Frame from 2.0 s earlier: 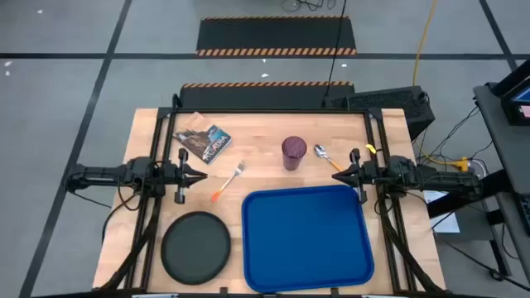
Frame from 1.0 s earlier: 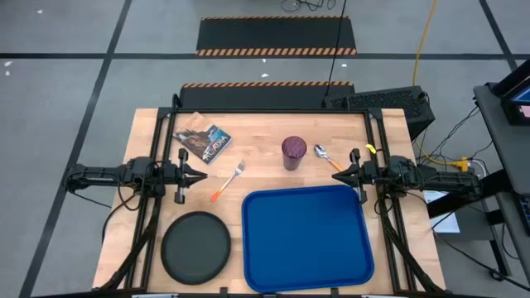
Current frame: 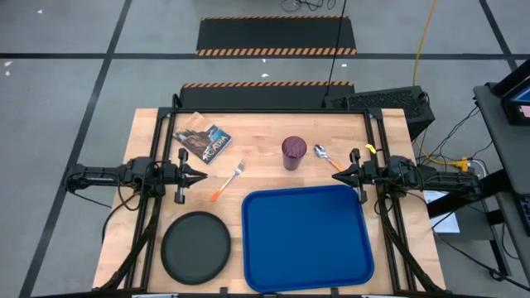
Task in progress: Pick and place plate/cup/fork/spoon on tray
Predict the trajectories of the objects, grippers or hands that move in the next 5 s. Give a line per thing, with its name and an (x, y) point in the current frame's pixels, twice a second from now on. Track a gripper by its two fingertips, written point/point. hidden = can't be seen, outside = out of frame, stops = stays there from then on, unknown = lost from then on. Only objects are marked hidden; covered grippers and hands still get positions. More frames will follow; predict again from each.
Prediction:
robot's left gripper: (207, 175)/(207, 177) (207, 175)/(207, 177) (207, 175)/(207, 177) (207, 175)/(207, 177) (207, 176)/(207, 177) (207, 175)/(207, 177) (207, 173)/(207, 175) (207, 173)/(207, 175) (208, 173)/(208, 175) (206, 166)/(205, 168) (223, 165)/(223, 167)
robot's right gripper: (332, 177)/(332, 177) (332, 177)/(332, 177) (333, 176)/(333, 176) (338, 164)/(338, 164) (335, 149)/(335, 149) (315, 141)/(315, 141) (303, 131)/(303, 131) (302, 138)/(302, 135) (301, 156)/(300, 147) (298, 163)/(297, 153) (297, 163)/(296, 154)

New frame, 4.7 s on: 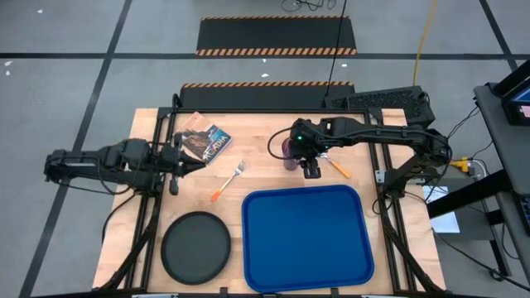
purple cup: (293, 153) hidden hidden hidden (332, 180) (337, 186) (343, 192) (347, 197) stops
robot's left gripper: (208, 163)/(208, 165) (233, 171)/(233, 173) (241, 166)/(241, 168) (242, 160)/(242, 162) (243, 161)/(243, 163) (243, 179)/(243, 181) (245, 190)/(245, 192) (246, 190)/(245, 192) (246, 190)/(246, 192) (244, 200)/(244, 202) (230, 245)/(230, 248)
robot's right gripper: (297, 163)/(296, 153) (297, 163)/(296, 154) (297, 161)/(297, 159) (309, 169)/(309, 169) (328, 191)/(328, 191) (338, 204)/(338, 204) (343, 204)/(343, 204) (341, 206)/(341, 206) (345, 204)/(345, 204) (344, 206)/(346, 202) (340, 203)/(343, 196)

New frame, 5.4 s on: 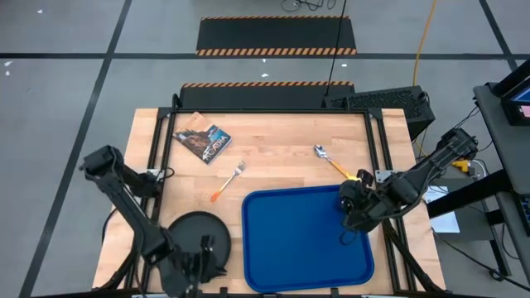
dark round plate: (195, 248) (195, 248) (195, 248) (210, 241) (225, 235) (255, 231) (298, 233) (308, 238) (308, 233) stops
robot's left gripper: (228, 274)/(227, 276) (221, 283)/(221, 296) (213, 271)/(215, 284) (213, 277)/(213, 278) (215, 272)/(215, 273) (252, 263)/(252, 263) (284, 263)/(284, 264) (292, 268)/(291, 269) (296, 259)/(295, 262) (284, 241)/(283, 245) (255, 182)/(254, 186)
robot's right gripper: (337, 202)/(340, 194) (324, 214)/(325, 205) (325, 252)/(322, 241) (327, 248)/(325, 238) (327, 248)/(325, 237) (331, 237)/(329, 226) (335, 221)/(335, 211) (335, 221)/(335, 210) (334, 221)/(334, 210) (323, 195)/(326, 186) (306, 174)/(308, 165)

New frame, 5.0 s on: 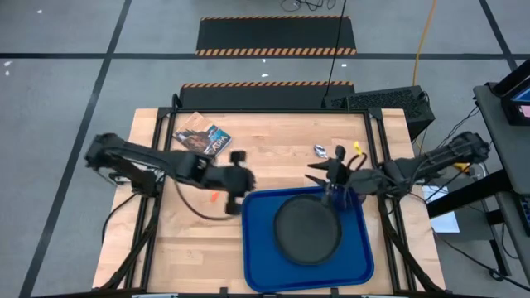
fork with orange handle: (228, 181) (228, 181) (228, 181) (228, 181) (228, 181) (228, 181) (228, 181) (228, 182) (233, 185) (248, 192) (262, 227)
robot's left gripper: (255, 182)/(254, 186) (242, 175)/(243, 179) (236, 177)/(238, 179) (220, 177)/(227, 182) (215, 176)/(223, 181) (221, 173)/(230, 179) (228, 173)/(238, 181) (232, 174)/(235, 177) (236, 179)/(236, 179) (251, 175)/(252, 175) (266, 211)/(267, 211)
robot's right gripper: (306, 174)/(308, 165) (300, 197)/(301, 194) (312, 205)/(313, 203) (313, 209)/(314, 208) (308, 200)/(309, 198) (307, 184)/(309, 182) (313, 188)/(314, 186) (314, 186)/(315, 184) (321, 183)/(322, 180) (338, 167)/(340, 165) (339, 166)/(340, 163)

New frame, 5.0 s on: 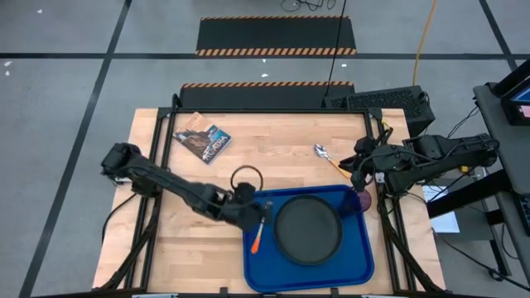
spoon with orange handle: (331, 161) (331, 161) (331, 161) (331, 161) (331, 161) (331, 161) (331, 161) (331, 161) (330, 164) (322, 163) (310, 160)
robot's left gripper: (266, 211)/(267, 211) (264, 222)/(264, 222) (267, 222)/(268, 222) (264, 222)/(270, 220) (256, 214)/(262, 214) (257, 193)/(262, 194) (256, 201)/(261, 202) (237, 193)/(241, 195) (224, 181)/(228, 184) (223, 172)/(228, 175) (238, 169)/(244, 172)
robot's right gripper: (339, 166)/(340, 163) (336, 164)/(337, 161) (333, 162)/(334, 159) (332, 162)/(333, 159) (332, 156)/(334, 154) (328, 156)/(330, 154) (329, 156)/(335, 150) (332, 165)/(337, 160) (332, 163)/(333, 163) (325, 166)/(326, 165) (308, 161)/(309, 161)

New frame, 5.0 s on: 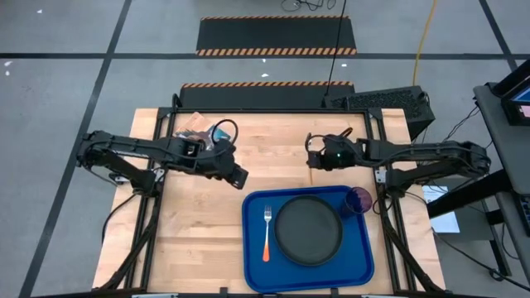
spoon with orange handle: (310, 160) (298, 155) (292, 148) (292, 147) (291, 152) (288, 163) (276, 186) (260, 218) (257, 230) (257, 235) (257, 235)
robot's left gripper: (238, 169)/(244, 172) (269, 162)/(277, 171) (280, 165)/(294, 176) (292, 164)/(302, 171) (293, 165)/(296, 166) (295, 173)/(296, 173) (278, 209)/(280, 210) (259, 244)/(260, 244) (262, 253)/(263, 253) (257, 254)/(260, 253) (256, 260)/(261, 259)
robot's right gripper: (308, 161)/(309, 161) (297, 159)/(297, 159) (291, 152)/(291, 152) (291, 150)/(291, 150) (291, 149)/(292, 149) (290, 155)/(292, 155) (306, 167)/(309, 164) (316, 165)/(318, 160) stops

